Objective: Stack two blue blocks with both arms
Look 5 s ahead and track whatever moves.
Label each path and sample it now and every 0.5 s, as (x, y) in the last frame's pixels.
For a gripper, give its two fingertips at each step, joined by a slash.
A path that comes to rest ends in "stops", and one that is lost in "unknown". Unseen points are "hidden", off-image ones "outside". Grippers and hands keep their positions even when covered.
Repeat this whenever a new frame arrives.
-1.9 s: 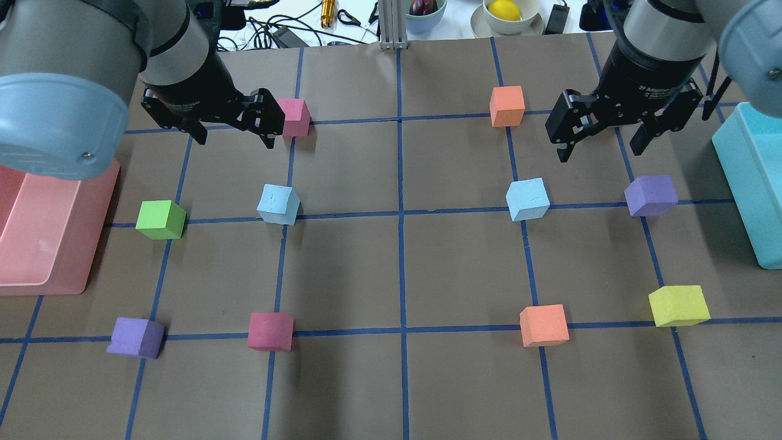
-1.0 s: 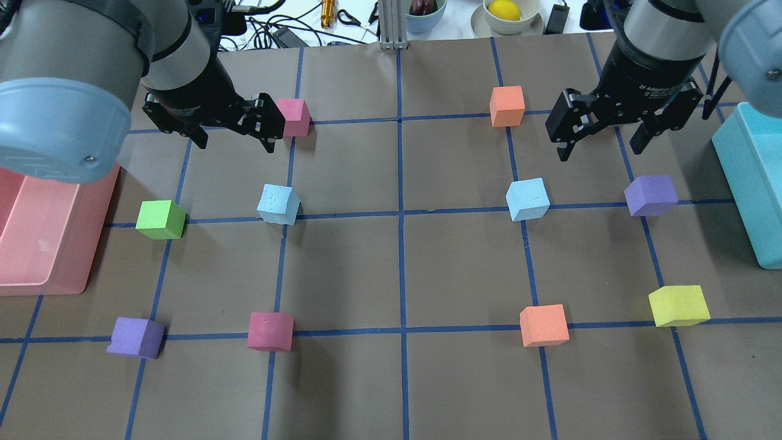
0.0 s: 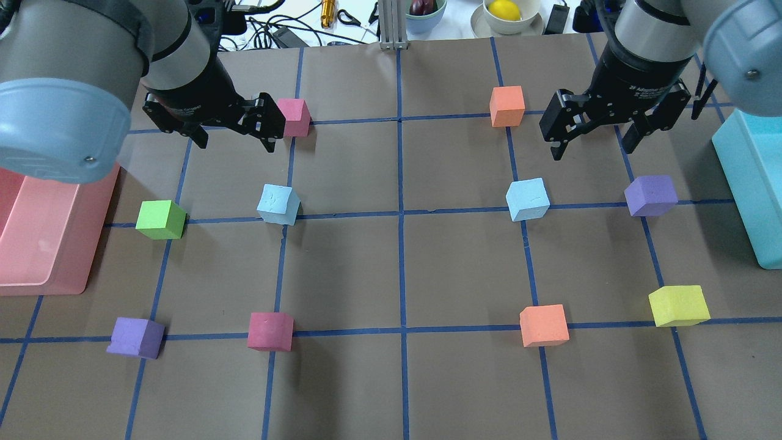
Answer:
light blue block: (279, 204) (279, 204) (279, 204) (279, 204) (279, 204) (279, 204) (279, 204) (279, 204) (280, 203) (275, 197) (275, 188)
light blue block: (528, 199) (528, 199) (528, 199) (528, 199) (528, 199) (496, 186) (448, 190) (419, 199) (407, 203) stops
robot's left gripper: (211, 144)/(272, 147) (211, 144)/(272, 147) (211, 144)/(272, 147) (231, 167)/(287, 170) (250, 179)/(298, 186) (248, 183)/(289, 194) (253, 196)/(291, 206) (255, 200)/(294, 209) (269, 202)/(296, 205) (266, 195)/(289, 197) (266, 187)/(289, 188)
robot's right gripper: (558, 154)/(623, 149) (538, 146)/(594, 141) (522, 164)/(570, 158) (512, 188)/(554, 180) (512, 195)/(546, 188) (490, 181)/(516, 179) (432, 184)/(459, 185) (396, 194)/(421, 194) (392, 197)/(416, 197) (388, 194)/(427, 194) (417, 159)/(463, 161)

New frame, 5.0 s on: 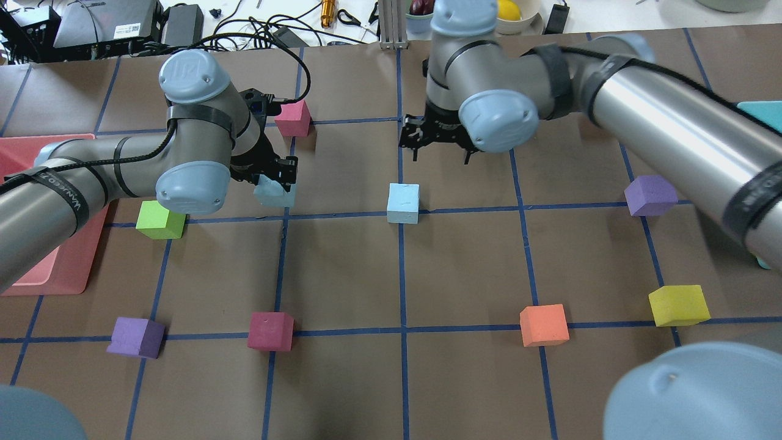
light blue block: (275, 188) (339, 180) (390, 180) (405, 188) (402, 188) (401, 194) (400, 199) (401, 191) stops
robot's left gripper: (266, 187)/(289, 188) (324, 177)/(348, 174) (388, 181)/(412, 176) (393, 185)/(417, 182) (388, 185)/(412, 182) (391, 191)/(414, 188) (385, 198)/(417, 194) (374, 179)/(420, 172) (290, 152)/(340, 150) (203, 141)/(262, 143) (182, 133)/(244, 135)
robot's right gripper: (417, 159)/(463, 161) (498, 129)/(553, 132) (548, 124)/(607, 126) (572, 128)/(634, 130) (539, 136)/(603, 139) (534, 139)/(597, 143) stops

